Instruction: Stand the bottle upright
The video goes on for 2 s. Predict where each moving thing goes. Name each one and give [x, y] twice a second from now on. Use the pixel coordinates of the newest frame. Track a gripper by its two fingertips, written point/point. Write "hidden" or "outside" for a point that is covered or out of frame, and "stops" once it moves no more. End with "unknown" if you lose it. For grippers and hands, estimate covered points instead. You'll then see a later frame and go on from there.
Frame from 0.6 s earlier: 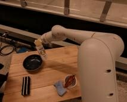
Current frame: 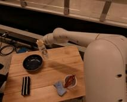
clear plastic bottle: [43, 51] [46, 52] [48, 54] [48, 55] [47, 54]
robot's right gripper: [37, 44]/[39, 41] [40, 44]/[42, 42] [43, 46]/[45, 44] [41, 49]/[47, 44] [41, 50]/[48, 44]

